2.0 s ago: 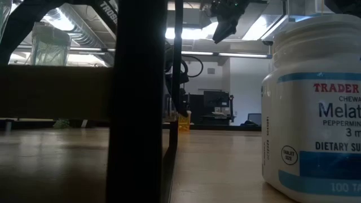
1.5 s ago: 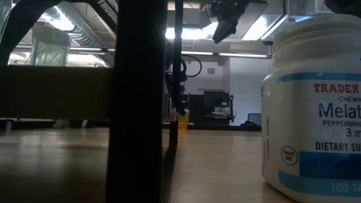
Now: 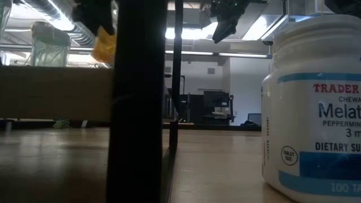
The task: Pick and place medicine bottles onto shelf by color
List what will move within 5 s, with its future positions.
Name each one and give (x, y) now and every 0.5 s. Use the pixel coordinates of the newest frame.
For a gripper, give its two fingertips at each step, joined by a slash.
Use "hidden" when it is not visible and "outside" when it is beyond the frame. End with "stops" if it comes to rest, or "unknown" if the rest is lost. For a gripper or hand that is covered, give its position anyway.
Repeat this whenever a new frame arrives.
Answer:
orange pill bottle: (106, 46) (61, 27) hidden hidden hidden hidden hidden hidden hidden hidden hidden
robot's left gripper: (110, 44)/(115, 38) (67, 31)/(73, 24) (20, 16)/(30, 7) outside outside outside outside outside outside outside outside
robot's right gripper: (213, 40)/(215, 43) (209, 35)/(210, 39) (207, 2)/(200, 10) outside/(199, 3) outside/(198, 3) outside/(198, 3) outside/(198, 3) outside/(201, 4) stops

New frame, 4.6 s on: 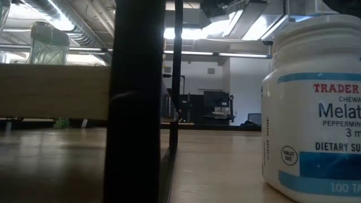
robot's left gripper: outside outside outside outside outside outside outside (23, 27)/(17, 18) outside outside outside

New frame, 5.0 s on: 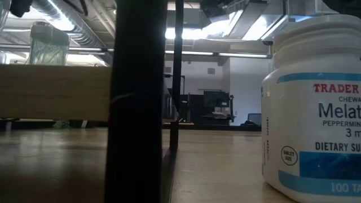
robot's left gripper: outside outside outside outside outside (71, 44)/(69, 35) (91, 47)/(98, 42) (93, 50)/(101, 47) (90, 48)/(91, 45) (88, 36)/(84, 31) (88, 34)/(84, 29)
robot's right gripper: outside/(202, 4) outside/(202, 4) outside/(202, 4) outside/(202, 4) outside/(202, 4) outside/(202, 4) outside/(201, 3) (208, 0)/(204, 12) outside outside outside

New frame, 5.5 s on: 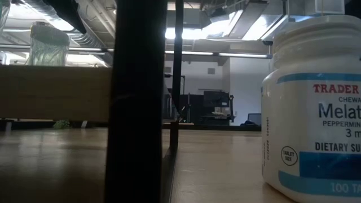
robot's left gripper: (88, 34)/(85, 29) (88, 34)/(85, 29) (88, 34)/(85, 29) (91, 30)/(86, 20) (93, 24)/(85, 12) (93, 24)/(85, 12) (94, 24)/(85, 11) (91, 4)/outside stops
robot's right gripper: outside outside outside outside outside outside outside/(293, 36) outside/(291, 35) stops

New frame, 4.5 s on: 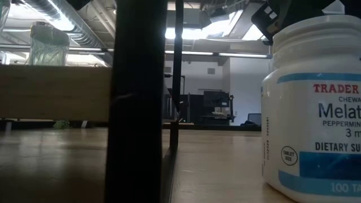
white melatonin bottle: (324, 111) (324, 111) (324, 111) (324, 111) (324, 110) (322, 108) (315, 110) (315, 110) (315, 110) (301, 111) (302, 89)
robot's right gripper: outside/(289, 32) outside/(291, 33) outside/(277, 39) outside/(273, 35) (344, 17)/(279, 73) outside/(282, 71) outside/(276, 57) outside/(275, 77) (359, 34)/(268, 88) (314, 45)/(265, 77) (311, 34)/(266, 70)

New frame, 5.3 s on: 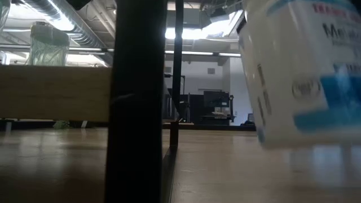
white melatonin bottle: (303, 55) (320, 10) hidden (189, 3) (164, 12) hidden hidden (86, 98) (83, 105) (81, 111) (82, 112)
robot's right gripper: outside/(265, 39) outside outside outside (143, 24)/(146, 31) (112, 59)/(116, 65) (93, 72)/(98, 78) (88, 82)/(94, 88) (84, 95)/(90, 100) (82, 95)/(89, 101) (78, 88)/(87, 96)

